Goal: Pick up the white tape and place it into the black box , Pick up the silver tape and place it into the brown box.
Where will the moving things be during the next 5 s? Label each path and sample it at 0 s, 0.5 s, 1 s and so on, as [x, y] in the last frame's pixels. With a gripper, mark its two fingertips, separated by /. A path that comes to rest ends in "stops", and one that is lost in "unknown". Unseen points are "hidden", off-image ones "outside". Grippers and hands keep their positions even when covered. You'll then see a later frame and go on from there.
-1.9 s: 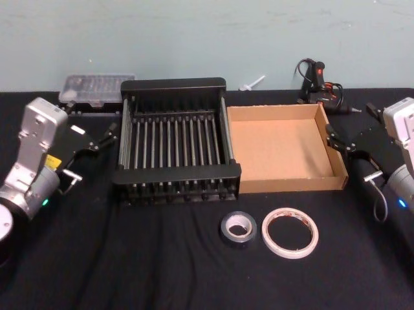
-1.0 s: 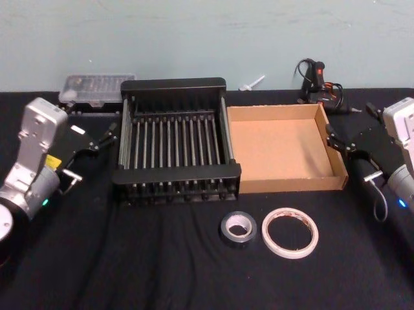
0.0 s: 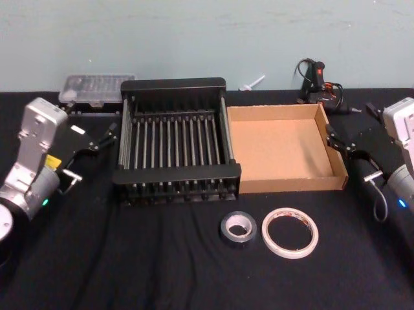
robot's right gripper: [329, 125]/[366, 106] [326, 126]/[364, 107] [314, 137]/[353, 117] [301, 170]/[336, 150] [296, 204]/[329, 184] [294, 218]/[326, 200] [292, 226]/[324, 208] [291, 230]/[322, 211] [290, 230]/[322, 211] [293, 228]/[318, 212] [301, 223]/[312, 217]

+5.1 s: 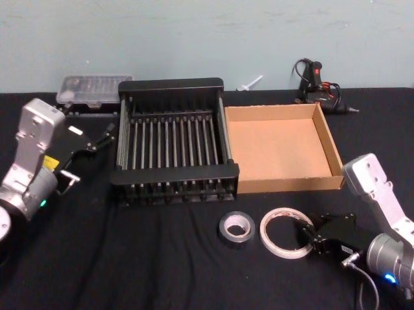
white tape roll: [289, 233] [291, 238] [296, 219] [292, 179] [289, 140] [268, 110] [221, 102] [191, 109] [184, 117] [185, 124] [188, 138]
robot's right gripper: [303, 222]/[311, 218] [306, 221]/[309, 219] [312, 200]/[315, 198] [327, 158]/[331, 156] [323, 116]/[327, 114] [281, 87]/[285, 84] [231, 81]/[235, 78] [203, 90]/[206, 87] [198, 99]/[200, 96] [195, 100]/[202, 93] [188, 105]/[208, 87]

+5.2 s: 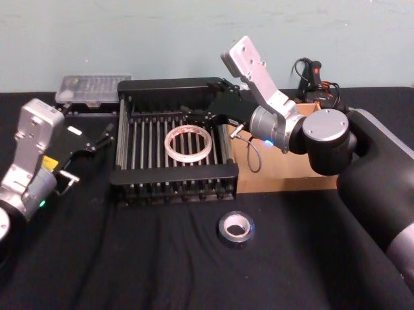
robot's right gripper: [186, 107]/[211, 85] [185, 108]/[212, 84] [202, 104]/[230, 81] [237, 116]/[267, 94] [263, 150]/[293, 127] [258, 193]/[287, 169] [245, 214]/[273, 189] [238, 218]/[264, 193] [236, 223]/[262, 198] [234, 224]/[260, 199] [237, 222]/[258, 201]

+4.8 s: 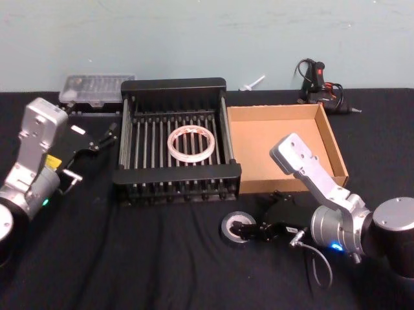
silver tape roll: [237, 229] [241, 227] [243, 225] [247, 216] [271, 188] [288, 149] [280, 140] [272, 132] [270, 136] [269, 144] [271, 144]
robot's right gripper: [235, 224]/[260, 199] [240, 218]/[255, 204] [247, 214]/[251, 209] [250, 206]/[255, 202] [281, 177]/[286, 173] [301, 131]/[307, 128] [294, 112]/[300, 110] [281, 122]/[286, 120] [279, 122]/[286, 120] [271, 125]/[293, 117] [267, 126]/[298, 116]

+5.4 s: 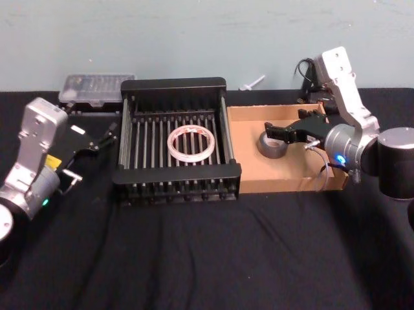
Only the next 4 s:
robot's right gripper: [267, 125]/[299, 114] [279, 106]/[314, 93] [291, 104]/[328, 90] stops

